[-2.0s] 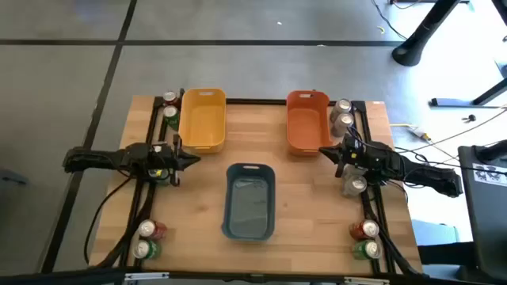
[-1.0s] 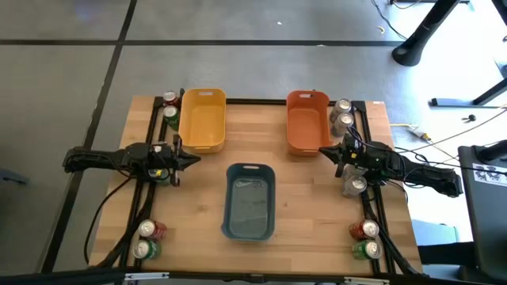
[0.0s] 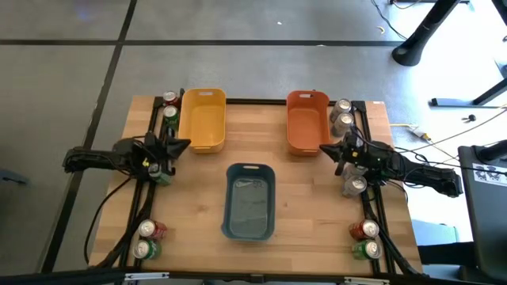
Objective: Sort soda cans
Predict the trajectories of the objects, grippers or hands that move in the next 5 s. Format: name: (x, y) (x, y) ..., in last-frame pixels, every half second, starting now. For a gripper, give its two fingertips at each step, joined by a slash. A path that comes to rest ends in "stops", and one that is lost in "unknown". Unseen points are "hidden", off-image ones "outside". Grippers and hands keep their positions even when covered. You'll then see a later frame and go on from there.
robot's left gripper: (191, 141)/(191, 141) (185, 128)/(185, 128) (178, 117)/(178, 117) (175, 111)/(175, 111) (197, 119)/(197, 119) (195, 130)/(195, 130) (182, 148)/(182, 148) (172, 146)/(179, 155) (166, 147)/(172, 159) (173, 149)/(177, 162) (166, 158)/(170, 171)
robot's right gripper: (320, 146)/(320, 146) (322, 141)/(322, 141) (321, 139)/(322, 138) (322, 135)/(322, 135) (319, 143)/(319, 142) (319, 141)/(319, 141) stops

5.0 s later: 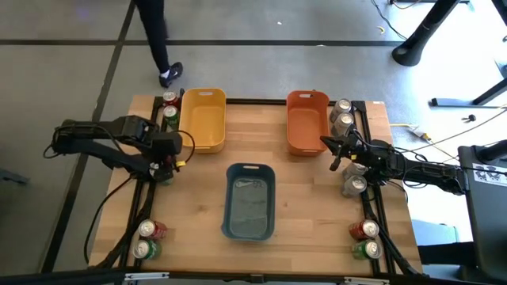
robot's left gripper: (166, 158)/(170, 171) (166, 158)/(171, 170) (162, 157)/(165, 171) (158, 162)/(160, 175) (157, 163)/(159, 176) (162, 163)/(164, 176) (161, 163)/(164, 176) (165, 160)/(169, 173) (178, 155)/(183, 169) (172, 154)/(180, 172) (159, 157)/(167, 175)

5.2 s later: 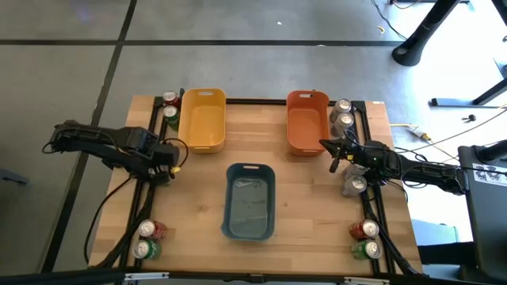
green soda can: (161, 173) (163, 175) (165, 176) (169, 175) (173, 175) (186, 163) (200, 138) (208, 115) (211, 108) (213, 106) (215, 106)
robot's left gripper: (155, 159)/(163, 177) (157, 160)/(161, 179) (159, 162)/(160, 181) (161, 160)/(163, 175) (172, 160)/(175, 174) (178, 157)/(185, 170) (190, 129)/(200, 141) (199, 102)/(210, 111) (203, 101)/(214, 109) (205, 99)/(216, 107) (208, 100)/(219, 107)

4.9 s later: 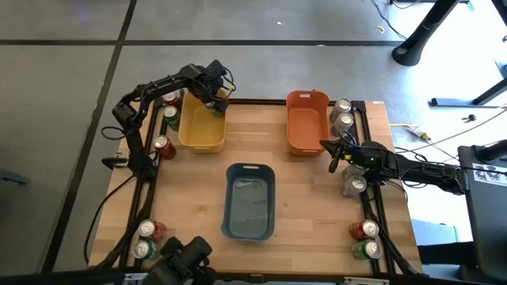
robot's left gripper: (208, 100)/(219, 107) (207, 99)/(219, 108) (186, 96)/(201, 106) (168, 97)/(185, 104) (165, 98)/(183, 103) (163, 104)/(179, 113) (163, 105)/(177, 116) (165, 106)/(178, 118) (165, 105)/(178, 116) (165, 108)/(178, 118) (169, 112)/(182, 122)

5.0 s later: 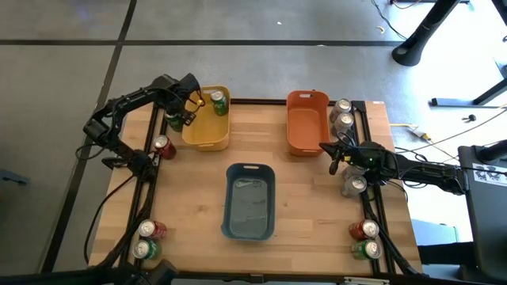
green soda can: (174, 120) (180, 124) (183, 127) (183, 126) (181, 121) (181, 107) (191, 98) (202, 98) (204, 100) stops
robot's left gripper: (169, 112)/(182, 121) (174, 117)/(186, 126) (176, 119)/(188, 128) (177, 119)/(187, 128) (176, 113)/(186, 122) (172, 98)/(184, 108) (188, 88)/(200, 97) (198, 95)/(209, 105) (200, 98)/(209, 108) (199, 92)/(208, 102) (200, 92)/(210, 102)

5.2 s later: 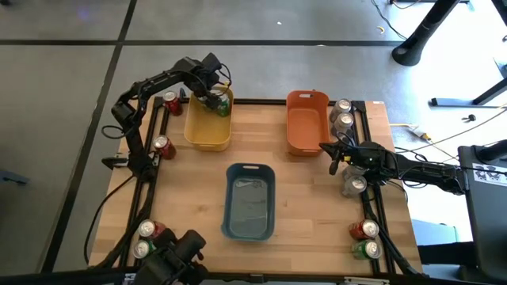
robot's left gripper: (201, 93)/(210, 102) (201, 93)/(210, 103) (202, 97)/(211, 107) (203, 97)/(213, 107) (201, 97)/(212, 108) (199, 87)/(211, 99) (208, 109)/(217, 125) (216, 144)/(220, 164) (215, 174)/(221, 194) (185, 209)/(193, 228) (159, 237)/(171, 255)

